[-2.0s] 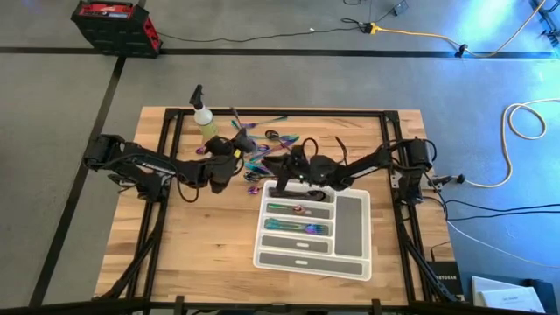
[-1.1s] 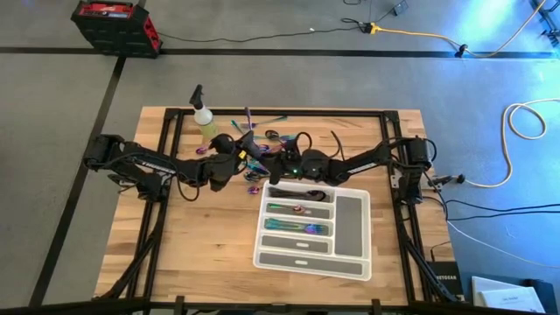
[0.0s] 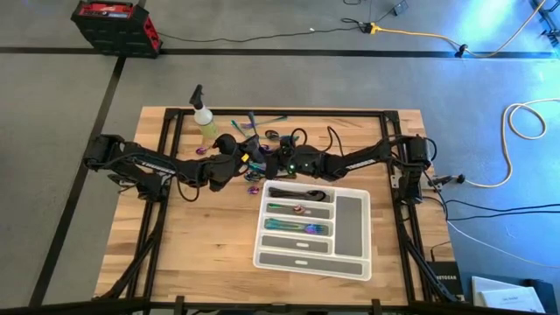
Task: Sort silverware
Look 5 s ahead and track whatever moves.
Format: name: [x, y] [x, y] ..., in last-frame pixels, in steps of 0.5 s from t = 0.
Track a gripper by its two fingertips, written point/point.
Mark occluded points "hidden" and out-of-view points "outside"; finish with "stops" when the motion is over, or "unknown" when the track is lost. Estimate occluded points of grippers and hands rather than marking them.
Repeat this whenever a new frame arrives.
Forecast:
small iridescent fork: [255, 129] [255, 130] [253, 133] [250, 137] [259, 129] [272, 130] [284, 142] [291, 152] [291, 152] [292, 152] [293, 159]
robot's left gripper: [258, 135]/[258, 135] [257, 136]/[257, 136] [258, 136]/[258, 136] [256, 136]/[260, 137] [252, 135]/[258, 137] [251, 138]/[257, 142] [269, 150]/[273, 157] [274, 148]/[278, 155] [270, 151]/[274, 157] [267, 154]/[271, 160] [271, 157]/[275, 164]
robot's right gripper: [257, 153]/[257, 152] [258, 152]/[258, 152] [257, 153]/[257, 153] [257, 152]/[257, 152] [262, 146]/[262, 146] [284, 138]/[284, 138] [295, 154]/[295, 154] [290, 161]/[290, 161] stops

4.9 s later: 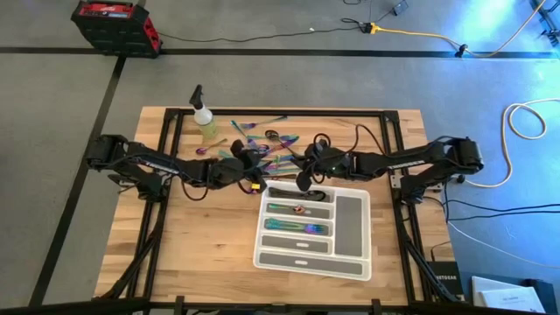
small iridescent fork: [293, 153] [290, 180] [288, 207] [285, 234] [291, 240] [294, 244] [288, 241] stops
robot's left gripper: [268, 156]/[272, 162] [265, 159]/[270, 165] [255, 172]/[259, 179] [252, 188]/[256, 195] [251, 192]/[255, 199] [252, 192]/[255, 199] [255, 195]/[257, 203] [258, 199]/[259, 207] [258, 199]/[259, 207] [257, 191]/[260, 198] [258, 174]/[259, 180]
robot's right gripper: [291, 161]/[291, 161] [305, 175]/[305, 175] [313, 217]/[313, 217] [303, 239]/[303, 239] [311, 252]/[311, 252] [307, 248]/[307, 248] [305, 245]/[305, 245] [304, 244]/[306, 243] [304, 242]/[307, 240] [309, 225]/[313, 222] [302, 212]/[305, 209]

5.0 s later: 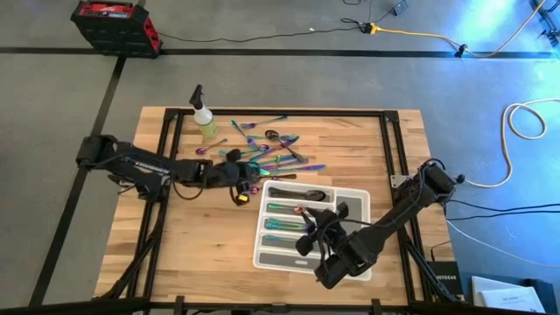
small iridescent spoon: [263, 188] [263, 188] [263, 188] [263, 188] [262, 187] [255, 182] [247, 171] [255, 164] [263, 168] [265, 184] [266, 192]
robot's left gripper: [258, 174]/[259, 180] [256, 182]/[256, 188] [259, 183]/[260, 189] [263, 186]/[264, 193] [259, 187]/[259, 188] [248, 187]/[248, 187] [243, 176]/[243, 176] [255, 167]/[255, 167] [261, 175]/[261, 175] [262, 190]/[262, 190] [261, 200]/[261, 200]
robot's right gripper: [302, 212]/[305, 209] [301, 216]/[304, 213] [301, 214]/[304, 211] [302, 214]/[305, 211] [302, 214]/[306, 211] [302, 214]/[305, 211] [300, 208]/[303, 206] [287, 202]/[291, 199] [275, 200]/[279, 197] [289, 194]/[290, 194] [295, 205]/[295, 205]

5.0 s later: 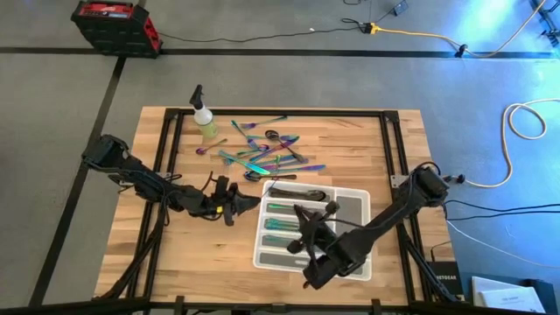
small iridescent spoon: [266, 192] [265, 192] [264, 193] [263, 194] [261, 196] [260, 195] [259, 192] [260, 192] [259, 215] [259, 222] [260, 219]
robot's left gripper: [261, 200]/[261, 200] [261, 200]/[261, 200] [261, 201]/[261, 201] [261, 202]/[261, 202] [261, 202]/[261, 202] [261, 201]/[261, 201] [261, 196]/[261, 196] [263, 198]/[263, 198] [260, 222]/[260, 222] [262, 219]/[262, 219] [263, 218]/[263, 218]
robot's right gripper: [295, 205]/[295, 205] [263, 247]/[263, 247] [280, 200]/[280, 200] [269, 188]/[269, 188] [264, 184]/[264, 184] [262, 186]/[262, 186] [264, 190]/[264, 190] [279, 199]/[279, 199] [272, 220]/[272, 220] [266, 223]/[267, 219] [261, 223]/[262, 218]

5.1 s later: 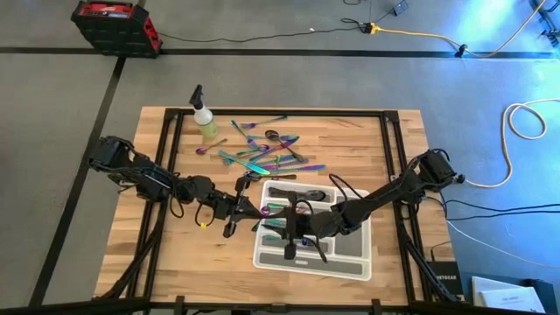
small iridescent spoon: [260, 219] [260, 219] [261, 218] [262, 218] [267, 217] [275, 214] [282, 209] [284, 208] stops
robot's right gripper: [262, 224]/[262, 218] [260, 222]/[260, 217] [251, 219]/[251, 217] [253, 215]/[253, 215] [256, 214]/[256, 213] [285, 212]/[285, 212] [290, 205]/[290, 205] [284, 207]/[284, 207] stops

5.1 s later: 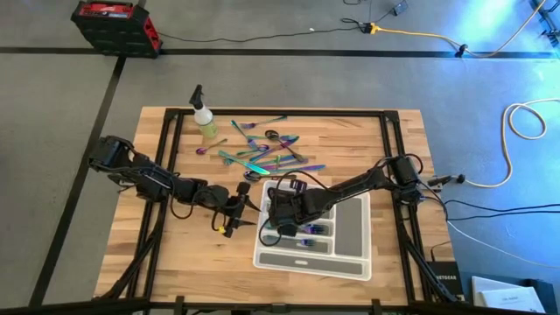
large black spoon: [268, 177] [268, 177] [268, 177] [268, 177] [268, 177] [267, 176] [263, 174] [262, 169] [267, 170] stops
iridescent teal knife: [245, 163] [245, 163] [245, 163] [245, 163] [245, 163] [244, 163] [243, 165] [239, 169] stops
robot's left gripper: [261, 211]/[257, 223] [256, 178]/[257, 191] [242, 168]/[245, 178] [245, 170]/[243, 181] [248, 173]/[244, 181] [252, 173]/[249, 179] [250, 176]/[250, 176] [247, 180]/[247, 180] [251, 188]/[251, 188] [254, 179]/[254, 179] [253, 188]/[253, 188]
robot's right gripper: [284, 206]/[285, 204] [280, 198]/[281, 195] [275, 204]/[276, 202] [274, 210]/[275, 208] [274, 210]/[275, 208] [274, 210]/[275, 208] [273, 211]/[273, 209] [280, 214]/[280, 211] [277, 203]/[277, 200] [270, 201]/[271, 194] [275, 181]/[276, 176]

